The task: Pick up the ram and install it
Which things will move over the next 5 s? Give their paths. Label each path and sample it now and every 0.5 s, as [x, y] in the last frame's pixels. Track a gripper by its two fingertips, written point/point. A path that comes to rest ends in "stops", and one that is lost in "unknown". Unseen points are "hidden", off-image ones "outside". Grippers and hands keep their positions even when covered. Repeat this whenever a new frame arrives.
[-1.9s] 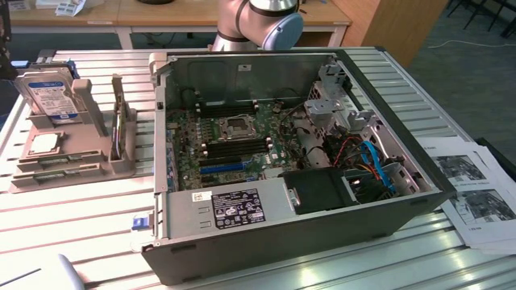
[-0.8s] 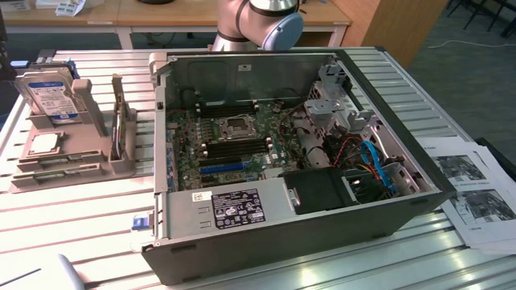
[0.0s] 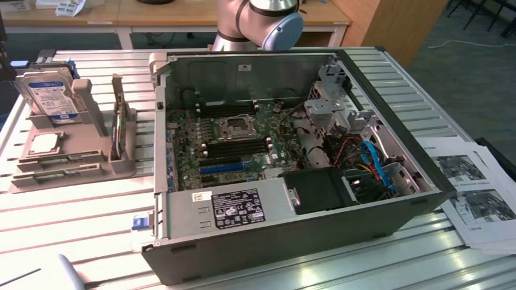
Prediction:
black robot gripper: [6, 80]/[10, 74] [7, 81]/[11, 75] [8, 82]/[13, 77] [9, 84]/[14, 78] [11, 85]/[15, 80] [13, 87]/[17, 81] [14, 89]/[18, 83] [15, 90]/[19, 84] [17, 92]/[20, 86] [18, 93]/[21, 88] [19, 96]/[23, 91]

